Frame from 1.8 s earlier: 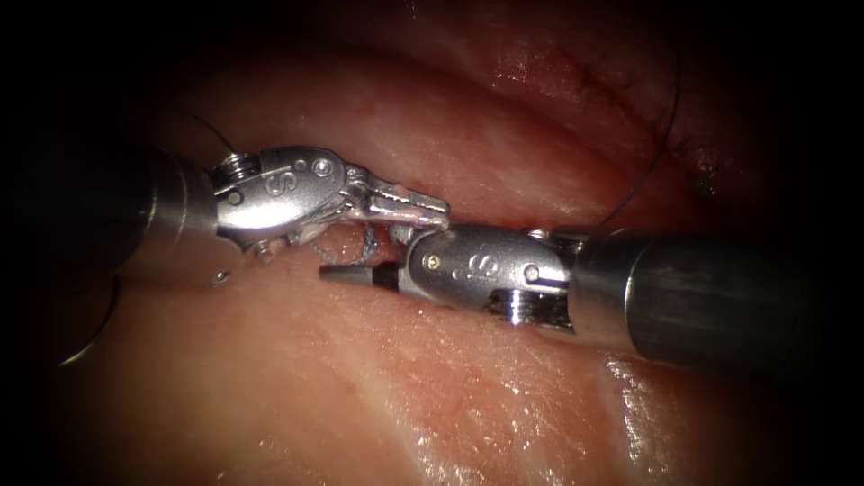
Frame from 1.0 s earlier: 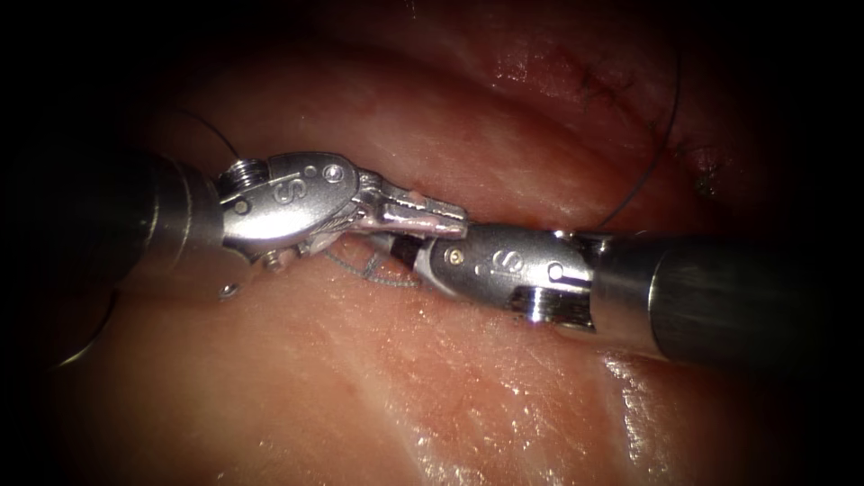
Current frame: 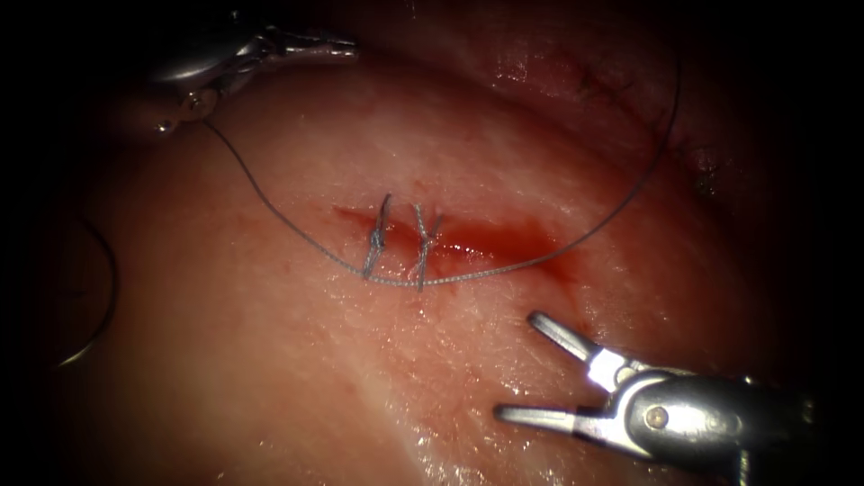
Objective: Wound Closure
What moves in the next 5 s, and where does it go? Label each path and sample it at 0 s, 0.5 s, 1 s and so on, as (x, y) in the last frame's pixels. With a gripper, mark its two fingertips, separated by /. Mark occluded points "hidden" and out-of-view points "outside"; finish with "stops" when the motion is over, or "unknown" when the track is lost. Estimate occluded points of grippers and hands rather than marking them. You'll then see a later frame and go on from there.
curved suture needle: (103, 297) (103, 297) (103, 296) (100, 299) (97, 301) (97, 301) (97, 301) (97, 301) (112, 326) (136, 342) (266, 271)
grey-blue suture thread: (412, 223) (412, 223) (412, 223) (412, 223) (412, 223) (412, 223) (412, 223) (412, 227) (440, 229) (489, 208) (510, 186)
left gripper: (356, 45)/(355, 54) (370, 40)/(370, 107) (324, 65)/(315, 147) (318, 69)/(294, 181) (315, 81)/(281, 214) (322, 130)/(295, 245) (330, 179)/(309, 276) (336, 254)/(325, 296) (438, 315)/(433, 335) (663, 185)/(657, 200) (735, 73)/(729, 86)
right gripper: (531, 317)/(494, 412) (491, 313)/(455, 405) (489, 319)/(451, 409) (490, 307)/(452, 401) (490, 295)/(453, 393) (481, 284)/(448, 384) (472, 274)/(444, 376) (464, 271)/(440, 374) (485, 303)/(463, 405) (549, 378)/(523, 471) (521, 392)/(497, 484)

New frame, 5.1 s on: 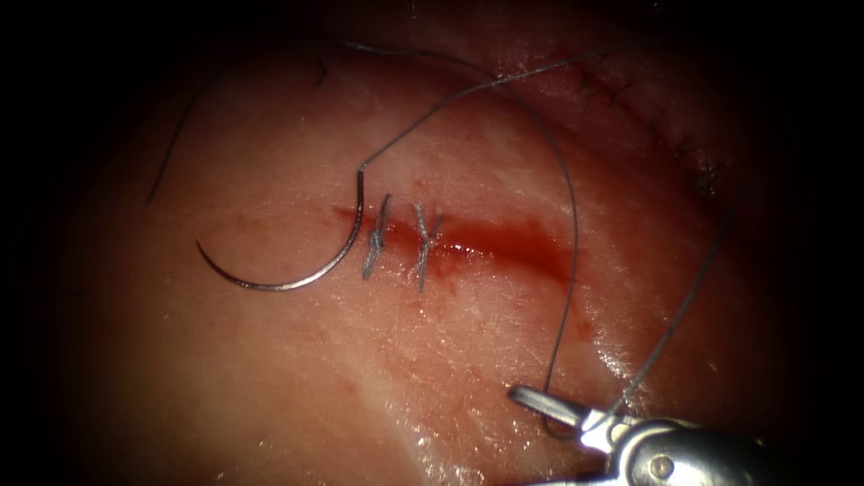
curved suture needle: (297, 252) (305, 235) (301, 234) (306, 240) (312, 247) (316, 252) (316, 257) (320, 251) (350, 196) (379, 142) (395, 159)
grey-blue suture thread: (513, 182) (486, 182) (398, 216) (385, 230) (372, 245) (365, 257) (367, 252) (368, 250) (373, 238) (377, 225) (384, 227)
left gripper: (740, 54)/(734, 66) (695, 40)/(689, 51) (522, 51)/(513, 59) (433, 95)/(417, 148) (343, 138)/(320, 237) (286, 188)/(261, 305) (281, 213)/(258, 306) (287, 234)/(267, 306) (313, 207)/(302, 254) (339, 181)/(336, 203) (356, 201)/(355, 220)
right gripper: (510, 392)/(487, 484) (521, 367)/(498, 468) (624, 243)/(594, 331) (596, 257)/(570, 346) (569, 270)/(546, 362) (547, 282)/(527, 374) (541, 294)/(520, 387) (534, 285)/(511, 380) (522, 217)/(481, 313) (510, 150)/(450, 247) (492, 127)/(423, 215)

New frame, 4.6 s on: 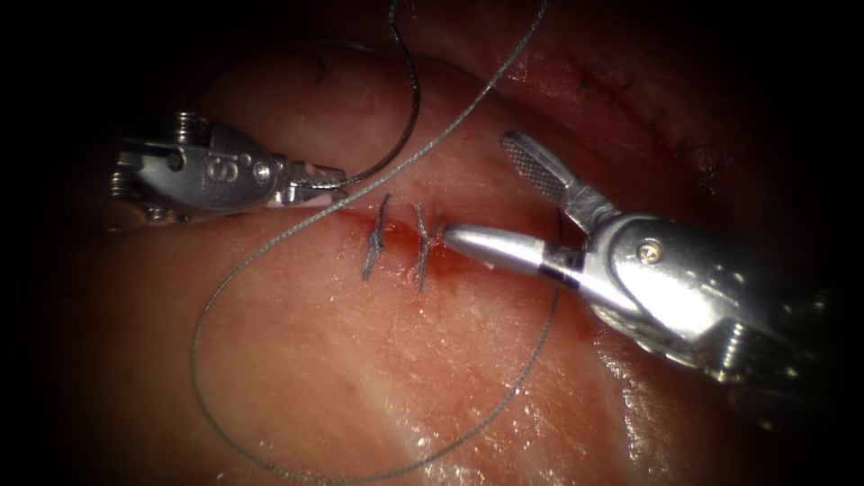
curved suture needle: (385, 131) (398, 166) (411, 202) (420, 224) (423, 229) (426, 229) (431, 226) (419, 227) (397, 234) (375, 235) (374, 224)
grey-blue suture thread: (378, 223) (386, 228) (394, 233) (399, 237) (401, 240) (398, 244) (393, 238) (391, 236) (386, 236) stops
left gripper: (344, 175)/(343, 193) (359, 208)/(358, 226) (373, 240)/(373, 260) (382, 261)/(382, 281) (380, 255)/(384, 297) (359, 197)/(373, 330) (365, 151)/(354, 326) (380, 156)/(358, 310) (388, 174)/(368, 291) (385, 190)/(381, 286) (381, 220)/(377, 250)
right gripper: (508, 136)/(444, 234) (488, 124)/(417, 211) (468, 112)/(390, 188) (459, 106)/(386, 163) (435, 114)/(409, 132) (439, 116)/(415, 135) (435, 107)/(413, 131) (409, 113)/(389, 141) (376, 143)/(359, 177) (347, 153)/(332, 186) (369, 124)/(327, 227)

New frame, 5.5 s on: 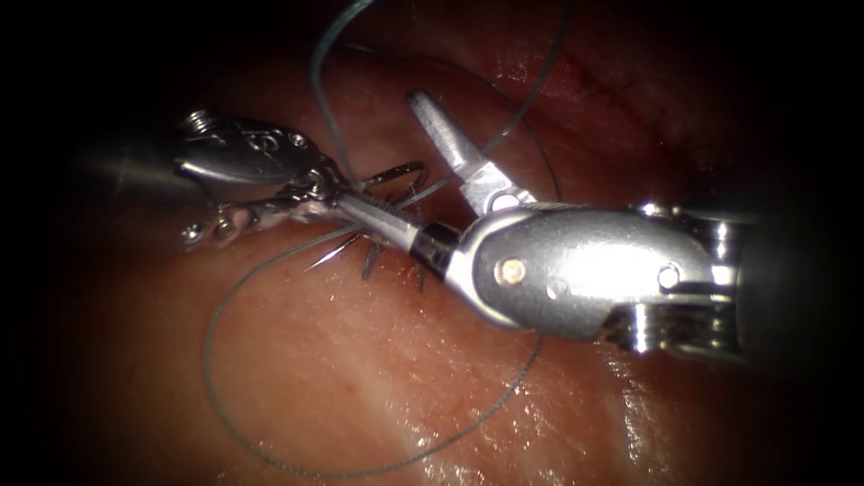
curved suture needle: (382, 201) (385, 211) (386, 219) (443, 224) (519, 217) (573, 209) (570, 202) (529, 197) (530, 226) (525, 245) (512, 266)
grey-blue suture thread: (385, 225) (385, 229) (385, 232) (404, 239) (427, 249) (440, 259) (456, 268) (473, 277) (472, 283) (468, 288) (461, 294)
left gripper: (386, 216)/(382, 234) (404, 231)/(398, 250) (413, 238)/(409, 257) (399, 178)/(407, 286) (427, 176)/(446, 333) (483, 243)/(507, 380) (500, 287)/(521, 405) (493, 315)/(506, 414) (491, 316)/(503, 411) (487, 315)/(499, 409) (485, 313)/(495, 406)
right gripper: (413, 94)/(339, 200) (425, 107)/(360, 208) (402, 134)/(381, 162) (464, 136)/(445, 164) (541, 140)/(524, 166) (586, 148)/(574, 174) (578, 148)/(567, 173) (533, 143)/(522, 166) (524, 156)/(516, 175) (514, 169)/(508, 186) (500, 190)/(495, 206)

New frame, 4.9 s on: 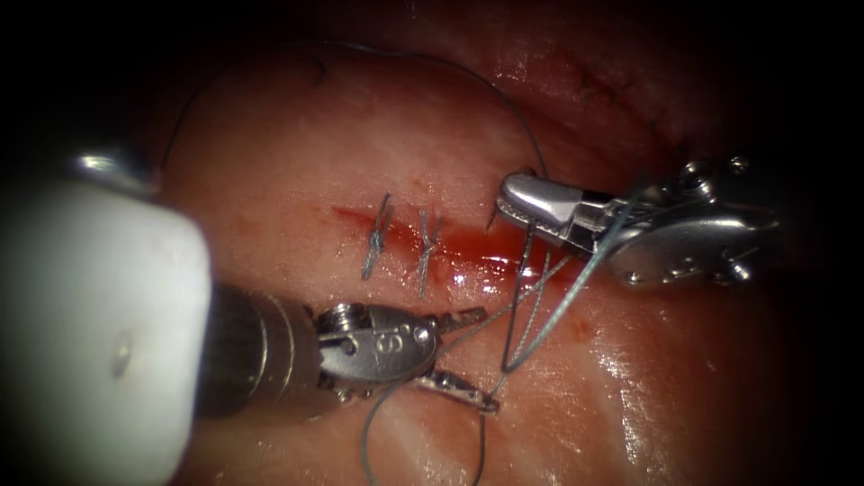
curved suture needle: (514, 262) (504, 281) (516, 271) (528, 262) (533, 240) (527, 207) (522, 190) (516, 184) (514, 185) (513, 189) (512, 194)
grey-blue suture thread: (462, 293) (456, 300) (462, 293) (468, 286) (472, 275) (469, 259) (465, 247) (460, 238) stops
right gripper: (504, 185)/(498, 201) (487, 211)/(482, 227) (499, 201)/(493, 219) (511, 191)/(503, 211) (519, 175)/(511, 197) (519, 152)/(511, 176) (513, 137)/(506, 162) (502, 127)/(496, 154) (502, 123)/(496, 149) (504, 119)/(499, 144) (506, 117)/(501, 141)

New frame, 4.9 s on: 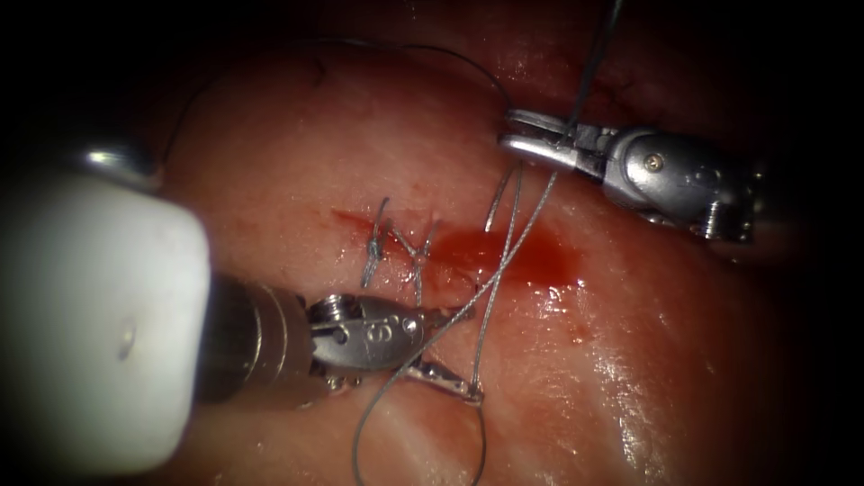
curved suture needle: (513, 192) (510, 201) (504, 214) (496, 236) (489, 265) (484, 282) (482, 291) (485, 269) (488, 251) stops
grey-blue suture thread: (456, 236) (454, 240) (454, 243) (458, 241) (464, 238) (456, 230) (439, 220) (436, 216) (440, 216) stops
left gripper: (475, 311)/(482, 397) (475, 317)/(485, 405) (476, 322)/(488, 411) (470, 319)/(483, 413) (455, 310)/(467, 412) (445, 303)/(452, 412) (438, 298)/(439, 413) (426, 280)/(422, 394) (413, 257)/(402, 365) (444, 263)/(427, 364) (475, 276)/(455, 370)
right gripper: (506, 116)/(501, 140) (504, 122)/(499, 144) (500, 132)/(496, 152) (489, 156)/(486, 173) (471, 190)/(470, 205) (463, 206)/(469, 231) (462, 210)/(479, 254) (556, 156)/(585, 211) (610, 167)/(644, 231) (598, 208)/(630, 277) (584, 218)/(614, 289)

